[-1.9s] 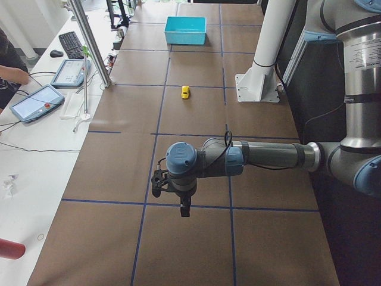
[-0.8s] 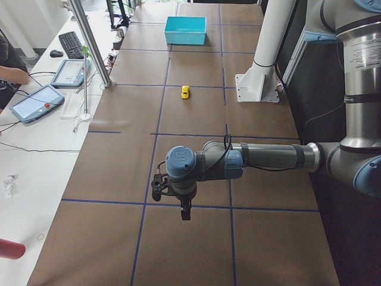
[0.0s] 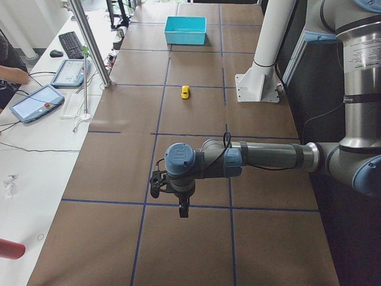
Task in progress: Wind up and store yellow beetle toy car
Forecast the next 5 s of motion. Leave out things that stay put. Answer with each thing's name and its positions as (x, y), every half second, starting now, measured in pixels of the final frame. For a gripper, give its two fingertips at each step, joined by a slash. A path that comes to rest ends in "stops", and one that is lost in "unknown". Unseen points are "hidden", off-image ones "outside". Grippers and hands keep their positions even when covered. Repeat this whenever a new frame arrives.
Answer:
robot's left gripper: (185, 212)/(186, 190) (166, 193)/(170, 172) (147, 142)/(159, 128) (150, 112)/(163, 103) (156, 95)/(170, 88) (169, 83)/(183, 77) (173, 74)/(187, 70) (175, 75)/(189, 74) (180, 80)/(193, 79) (179, 83)/(192, 82) (179, 83)/(192, 83)

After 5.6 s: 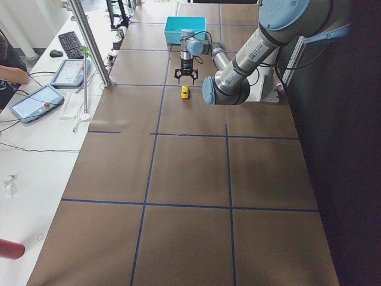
yellow beetle toy car: (185, 92) (185, 92) (185, 92) (185, 92) (185, 92) (185, 91) (184, 89) (187, 87) (190, 84) (192, 82) (192, 85)
robot's left gripper: (180, 84)/(193, 85) (178, 86)/(191, 87) (178, 86)/(191, 87) (178, 87)/(190, 88) (179, 88)/(190, 89) (181, 88)/(188, 89) (181, 86)/(188, 87) (183, 80)/(190, 82) (189, 77)/(195, 78) (190, 76)/(197, 78) (190, 80)/(197, 81)

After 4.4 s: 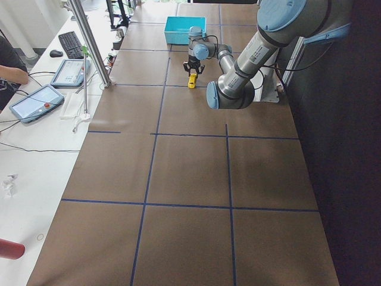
yellow beetle toy car: (192, 81) (192, 85) (192, 88) (192, 93) (192, 97) (192, 102) (197, 79) (201, 58) (201, 51) (202, 48) (202, 48)
robot's left gripper: (190, 76)/(197, 77) (190, 79)/(197, 80) (190, 84)/(197, 85) (189, 88)/(196, 90) (190, 93)/(197, 94) (190, 97)/(197, 99) (181, 97)/(195, 100) (182, 103)/(196, 107) (182, 107)/(197, 111) (178, 118)/(194, 121) (165, 135)/(182, 132)
robot's right gripper: (188, 4)/outside (189, 4)/outside (189, 4)/outside (189, 4)/outside (189, 4)/outside (189, 4)/outside (189, 5)/outside (189, 5)/outside (186, 5)/outside (181, 5)/outside (184, 6)/(183, 0)

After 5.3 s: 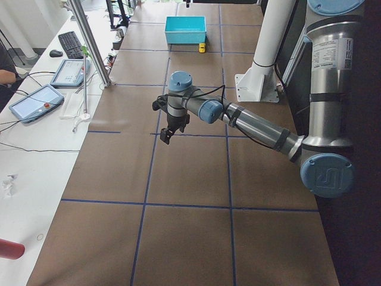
robot's left gripper: (166, 143)/(181, 133) (172, 176)/(178, 157) (177, 191)/(179, 170) (178, 195)/(180, 175) (181, 203)/(182, 182) (185, 210)/(186, 188) (185, 213)/(186, 191) stops
robot's right gripper: (187, 9)/(184, 3) (191, 14)/(183, 10) (201, 28)/(190, 26) (206, 36)/(195, 34) (209, 38)/(198, 37) (210, 40)/(198, 40) (209, 43)/(198, 43) (208, 45)/(197, 45) (209, 46)/(198, 47) (207, 48)/(201, 48) (207, 45)/(202, 45)

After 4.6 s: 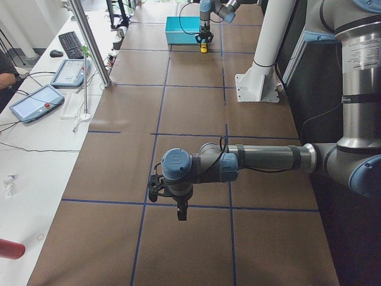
yellow beetle toy car: (204, 48) (203, 40) (199, 29) (193, 16) (191, 19) (190, 25) hidden hidden hidden hidden (189, 32)
robot's right gripper: (207, 48)/(201, 48) (207, 43)/(202, 43) (200, 28)/(195, 28) (195, 16)/(190, 17) (195, 19)/(189, 19) (193, 29)/(188, 29) (193, 32)/(188, 32) (192, 33)/(186, 33) (192, 29)/(182, 29) (192, 15)/(181, 13) (192, 5)/(186, 0)

